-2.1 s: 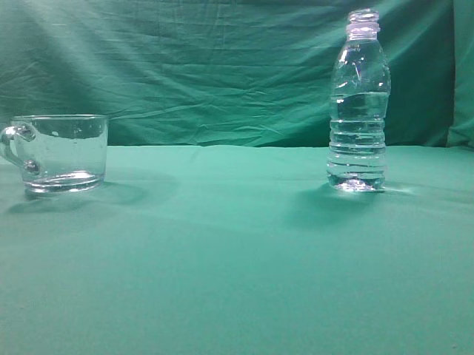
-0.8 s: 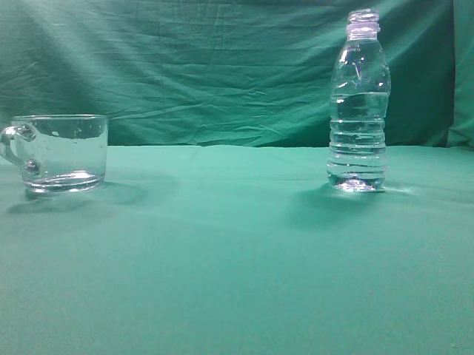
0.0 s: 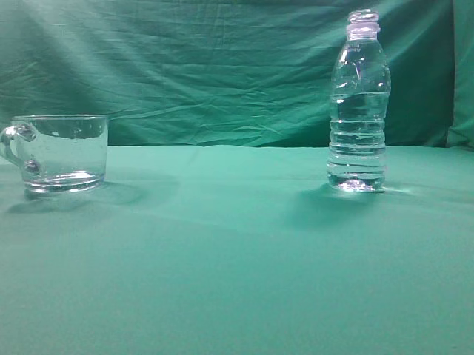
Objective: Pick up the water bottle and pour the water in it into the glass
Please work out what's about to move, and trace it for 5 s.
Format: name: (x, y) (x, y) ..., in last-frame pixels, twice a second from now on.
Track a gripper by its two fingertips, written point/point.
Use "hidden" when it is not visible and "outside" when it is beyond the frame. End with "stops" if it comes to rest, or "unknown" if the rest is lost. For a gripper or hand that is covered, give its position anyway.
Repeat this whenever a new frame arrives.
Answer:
clear plastic water bottle: (359, 104) (359, 104) (359, 104) (359, 104) (359, 104) (359, 104) (355, 104) (350, 91) (310, 6) (222, 22) (165, 57)
robot's right gripper: outside outside outside (430, 4)/outside (341, 73)/(394, 83) (320, 125)/(369, 132) (317, 127)/(346, 131) (319, 124)/(341, 126) (285, 23)/(305, 22) (207, 37)/(222, 27) (159, 92)/(170, 77)

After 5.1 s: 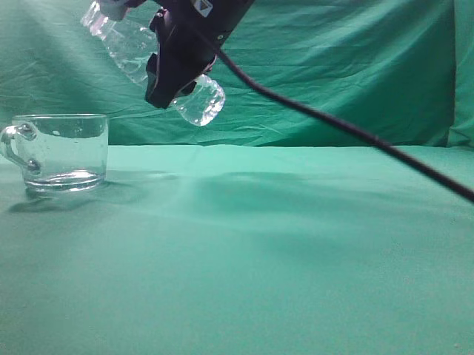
clear plastic water bottle: (154, 67) (152, 73) (149, 79) (151, 81) (153, 81) (153, 81) (153, 80) (146, 66) hidden hidden (431, 1)
robot's right gripper: (155, 101)/(164, 84) (152, 115)/(154, 96) (158, 111)/(156, 90) (161, 108)/(156, 87) (163, 107)/(158, 86) (164, 107)/(158, 86) (164, 107)/(159, 86) (145, 106)/(156, 91) outside outside (400, 16)/(423, 16)

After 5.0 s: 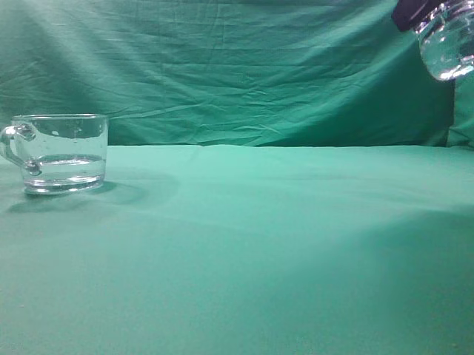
clear plastic water bottle: (431, 1) (380, 6) (374, 40) (370, 78) (370, 95) (372, 101) stops
robot's right gripper: (398, 23)/(421, 23) (343, 43)/(362, 46) (314, 71)/(330, 74) (318, 118)/(334, 121) (335, 127)/(350, 131) (327, 116)/(358, 124) outside outside stops

